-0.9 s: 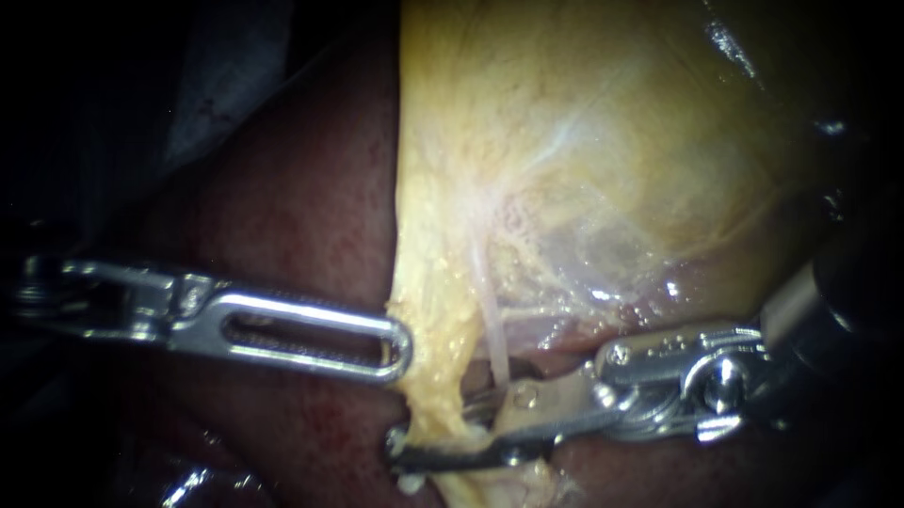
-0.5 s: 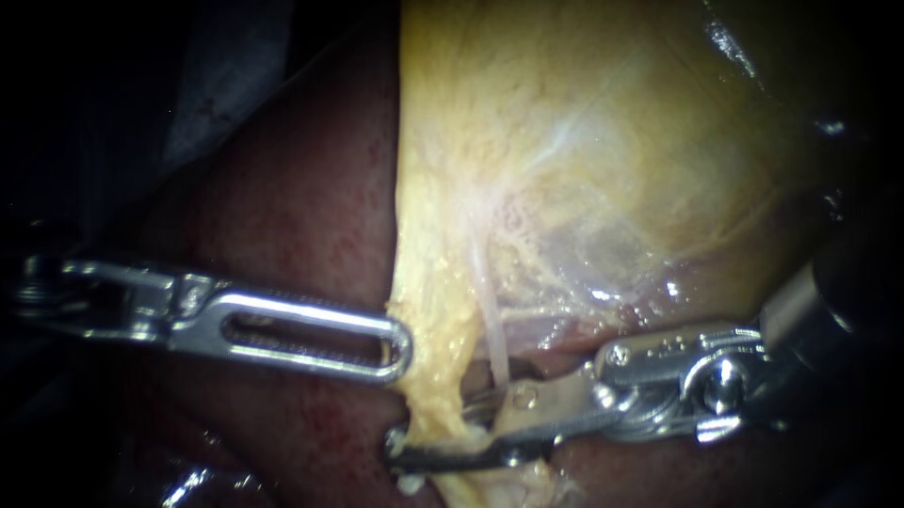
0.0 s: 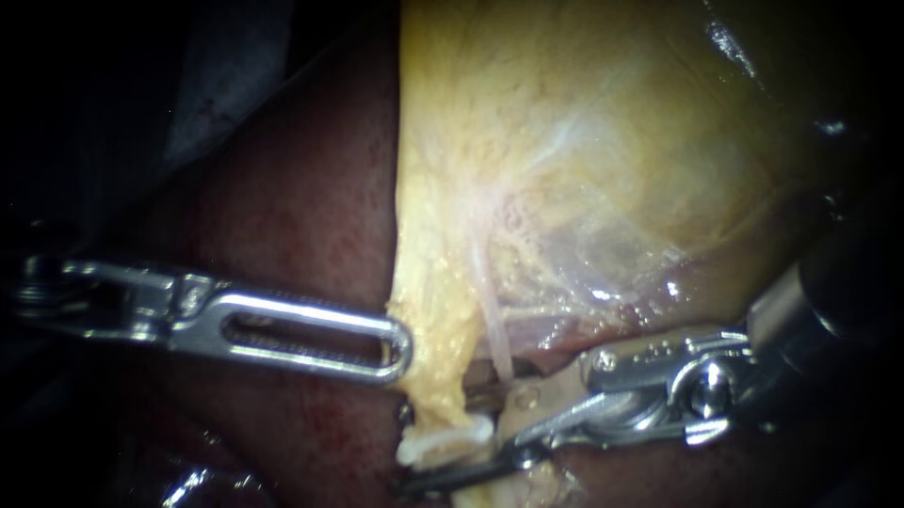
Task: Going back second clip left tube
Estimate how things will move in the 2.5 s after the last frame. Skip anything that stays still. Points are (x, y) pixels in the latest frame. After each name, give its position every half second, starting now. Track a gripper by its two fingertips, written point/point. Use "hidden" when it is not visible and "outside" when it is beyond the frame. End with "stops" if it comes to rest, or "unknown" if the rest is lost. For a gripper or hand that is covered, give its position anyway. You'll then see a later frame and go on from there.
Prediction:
white surgical clip: (445, 439) (448, 437) (446, 435) (451, 435) (473, 439) (482, 444)
yellowish tube (cystic duct): (439, 384) (441, 384) (440, 381) (445, 381) (482, 384) (497, 387)
left gripper: (410, 354)/(405, 344) (410, 356)/(405, 346) (411, 347)/(407, 339) (420, 349)/(414, 340) (469, 350)/(463, 341) (489, 349)/(482, 340)
right gripper: (400, 487)/(404, 416) (415, 484)/(421, 408) (528, 421)/(534, 335) (638, 336)/(636, 237) stops

